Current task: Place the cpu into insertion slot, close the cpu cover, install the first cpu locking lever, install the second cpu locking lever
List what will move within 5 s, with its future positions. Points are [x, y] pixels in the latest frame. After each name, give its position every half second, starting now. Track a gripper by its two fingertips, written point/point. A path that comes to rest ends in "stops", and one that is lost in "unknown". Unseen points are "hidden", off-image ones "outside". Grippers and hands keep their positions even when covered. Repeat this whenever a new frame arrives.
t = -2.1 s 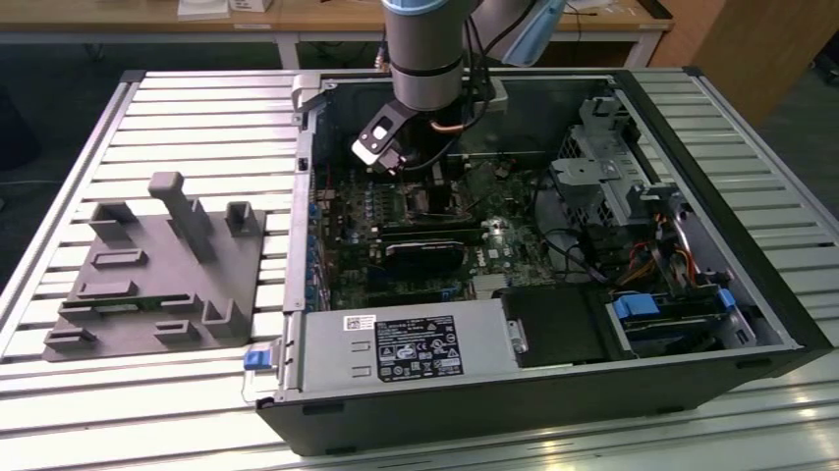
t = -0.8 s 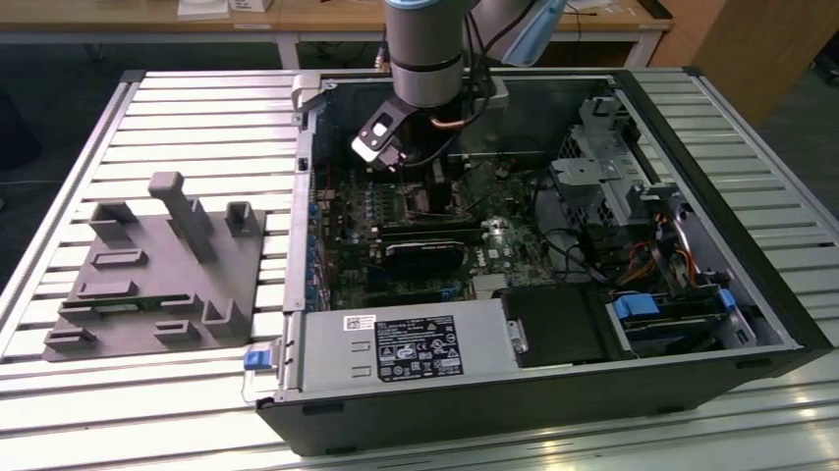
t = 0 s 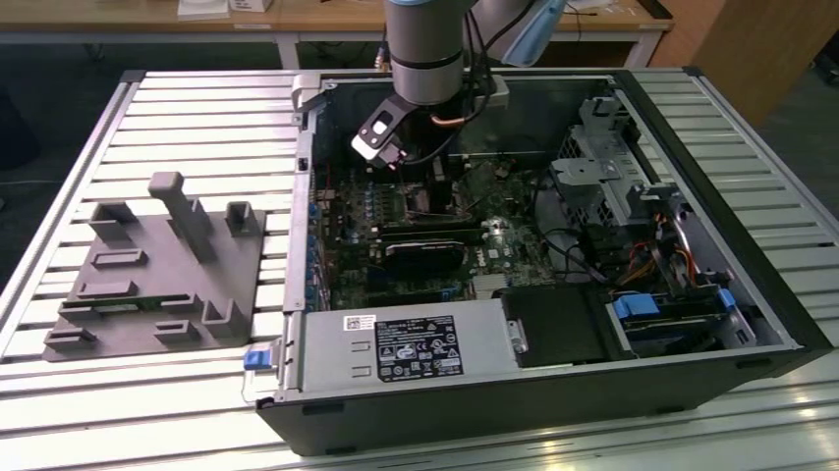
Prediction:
gripper: [439, 221]/[434, 195] [439, 221]/[434, 195] [438, 217]/[435, 201] [437, 214]/[435, 205] [436, 209]/[436, 209] stops

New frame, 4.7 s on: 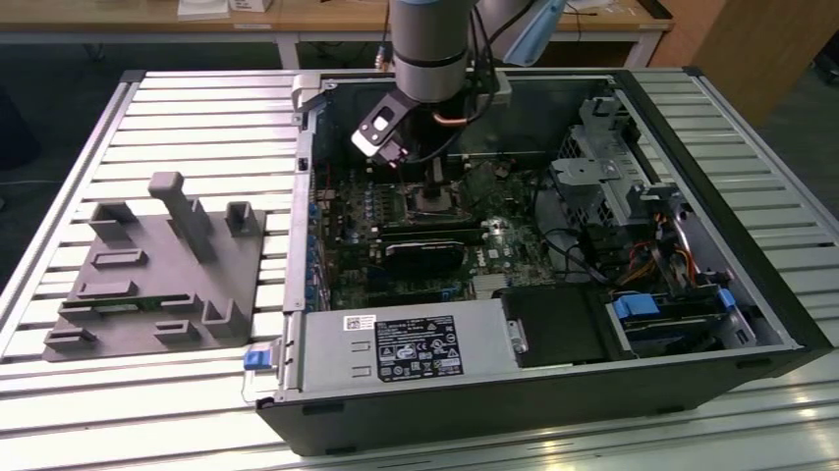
gripper: [434, 202]/[434, 202] [434, 204]/[434, 203] [434, 204]/[434, 204] [434, 205]/[433, 205] [433, 206]/[433, 205] [433, 206]/[433, 205] [434, 204]/[434, 204] [434, 199]/[434, 199] [435, 193]/[435, 193] [436, 186]/[436, 186] [436, 184]/[436, 184]

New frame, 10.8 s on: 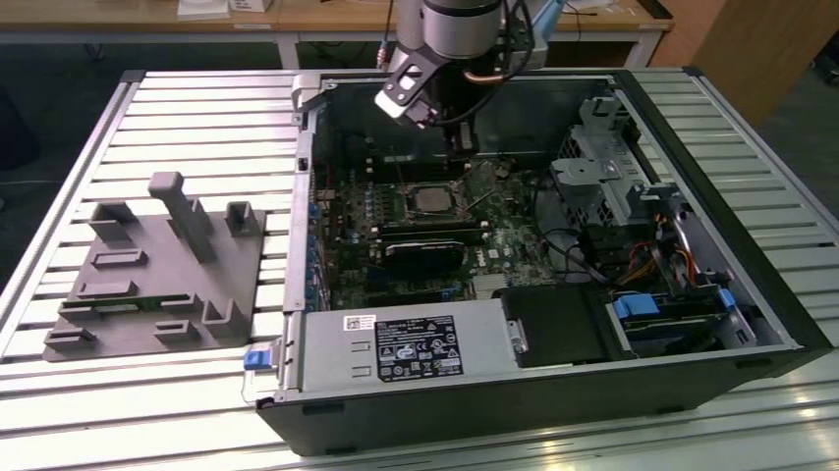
gripper: [456, 177]/[456, 176] [458, 176]/[458, 176] [460, 176]/[460, 176] [462, 176]/[462, 176] [464, 176]/[464, 176] [468, 176]/[468, 175] [472, 175]/[472, 175] [476, 175]/[476, 175] [481, 175]/[481, 174] [488, 174]/[488, 174] [496, 173]/[496, 173]

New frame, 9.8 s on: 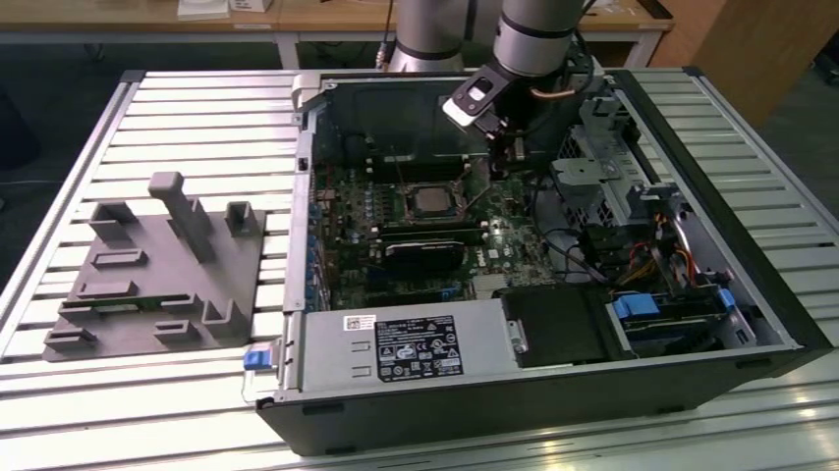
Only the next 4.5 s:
metal CPU cover: [476, 183] [473, 182] [469, 181] [463, 179] [443, 191] [435, 197] stops
gripper: [493, 185]/[493, 185] [489, 185]/[488, 185] [482, 186]/[482, 185] [473, 186]/[473, 186] [465, 187]/[465, 186] [457, 187]/[457, 187] [449, 188]/[449, 188] [443, 188]/[443, 188] stops

